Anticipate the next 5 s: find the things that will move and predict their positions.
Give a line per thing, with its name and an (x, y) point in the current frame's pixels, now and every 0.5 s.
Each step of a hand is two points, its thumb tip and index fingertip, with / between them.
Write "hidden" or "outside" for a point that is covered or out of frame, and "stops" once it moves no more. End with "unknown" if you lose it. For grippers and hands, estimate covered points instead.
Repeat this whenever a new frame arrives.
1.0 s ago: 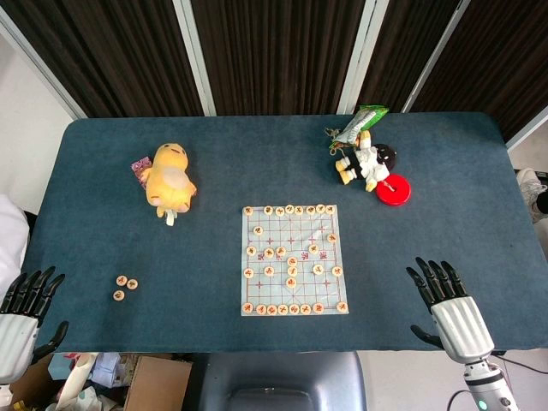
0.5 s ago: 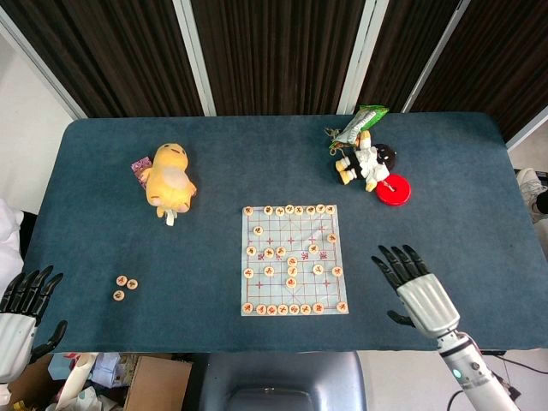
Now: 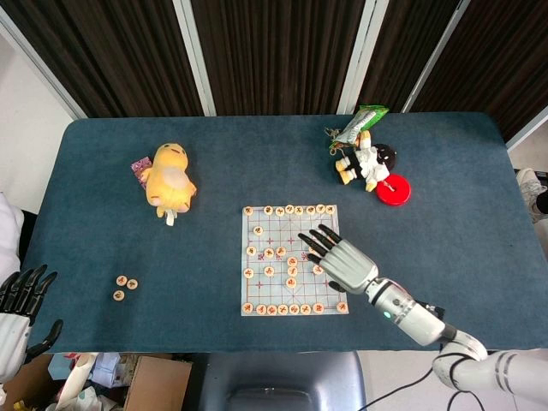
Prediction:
left robot hand: (61, 320)/(56, 272) (57, 319)/(53, 271) (57, 318)/(52, 270) (55, 317)/(50, 269) (51, 315)/(44, 268) stops
right robot hand: (329, 283)/(307, 255) (307, 267)/(295, 253) (297, 273)/(285, 260) (293, 274)/(280, 262) (290, 274)/(278, 263) (289, 273)/(278, 263) (289, 273)/(277, 263) (294, 270)/(282, 259) (305, 265)/(293, 253) (318, 263)/(305, 247) (304, 262)/(290, 244)

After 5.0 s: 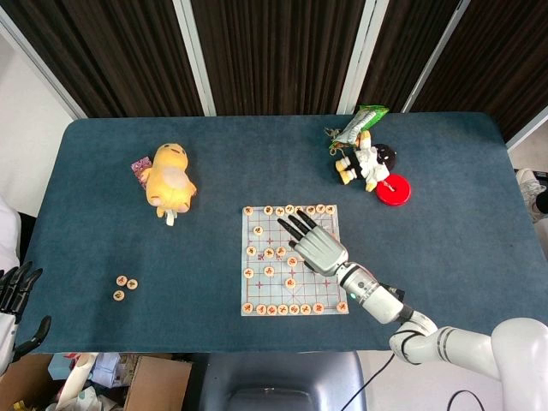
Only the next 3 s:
right robot hand: (304, 262)/(290, 244) (298, 265)/(282, 247) (301, 265)/(286, 247) (307, 269)/(294, 254) (315, 280)/(303, 269) stops

